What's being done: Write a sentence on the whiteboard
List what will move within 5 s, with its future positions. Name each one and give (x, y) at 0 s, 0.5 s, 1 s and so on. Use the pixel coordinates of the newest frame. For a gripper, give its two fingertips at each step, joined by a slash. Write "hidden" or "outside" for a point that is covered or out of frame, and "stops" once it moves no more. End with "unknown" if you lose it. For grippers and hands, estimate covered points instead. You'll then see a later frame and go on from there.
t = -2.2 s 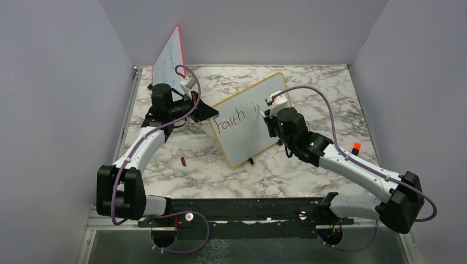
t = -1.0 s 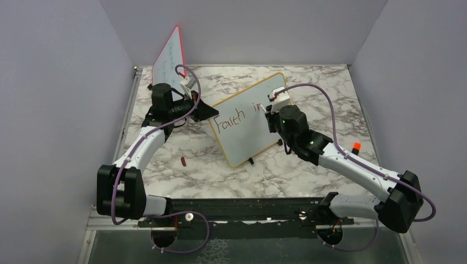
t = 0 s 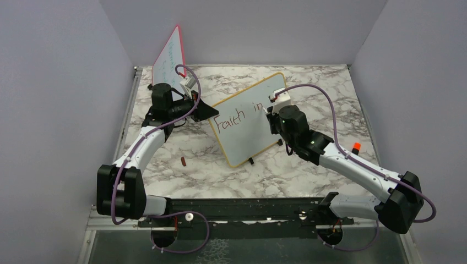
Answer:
white marker pen: (271, 117) (271, 119) (274, 120) (263, 131) (260, 141) (251, 148) (243, 155) stops
robot's right gripper: (270, 115)/(271, 114) (270, 117)/(272, 116) (272, 118)/(274, 117) (262, 128)/(264, 127) (257, 139)/(259, 138) (246, 149)/(247, 148) (240, 153)/(242, 151) (238, 150)/(239, 149) (238, 150)/(239, 148) (241, 152)/(242, 151) (242, 149)/(244, 148)

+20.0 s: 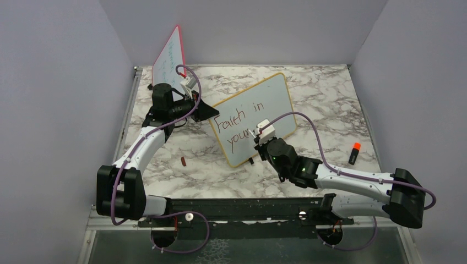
white marker pen: (258, 140) (260, 138) (262, 137) (261, 137) (261, 137) (261, 139) (263, 140) (263, 142) (263, 142) (268, 139) (268, 139)
robot's right gripper: (257, 138)/(259, 137) (260, 136)/(262, 135) (260, 136)/(262, 135) (260, 136)/(262, 135) (259, 136)/(261, 136) (258, 138)/(260, 137) (262, 139)/(263, 138) (262, 142)/(264, 141) (261, 142)/(262, 141) (266, 138)/(268, 138) (266, 137)/(268, 136)

